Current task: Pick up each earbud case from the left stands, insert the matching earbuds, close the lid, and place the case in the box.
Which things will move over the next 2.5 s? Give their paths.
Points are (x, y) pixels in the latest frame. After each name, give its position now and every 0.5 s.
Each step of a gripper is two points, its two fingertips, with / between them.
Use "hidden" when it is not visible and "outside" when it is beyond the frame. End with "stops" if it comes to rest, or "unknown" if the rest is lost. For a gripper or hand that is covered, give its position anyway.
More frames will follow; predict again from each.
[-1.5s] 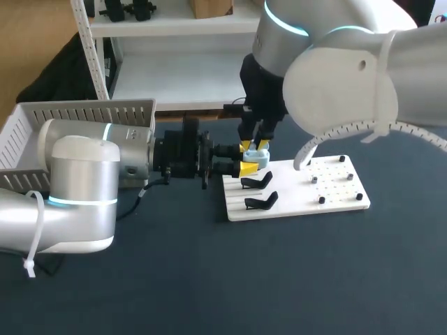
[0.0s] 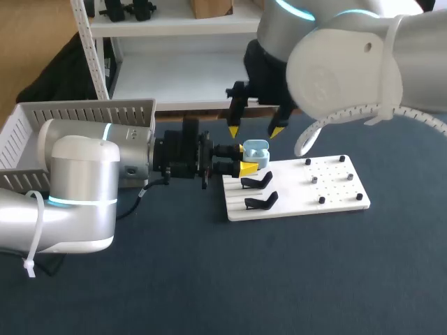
light blue earbud case: (256, 154) (256, 154) (256, 155) (256, 157) (220, 129) (158, 110)
robot's left gripper: (256, 157)/(257, 165) (256, 157)/(257, 165) (256, 157)/(257, 165) (256, 157)/(257, 165) (222, 121)/(224, 129) (150, 112)/(155, 117)
robot's right gripper: (238, 133)/(270, 134) (256, 125)/(298, 130) (257, 141)/(300, 144) (255, 131)/(299, 134) (280, 115)/(324, 123) (283, 118)/(327, 126)

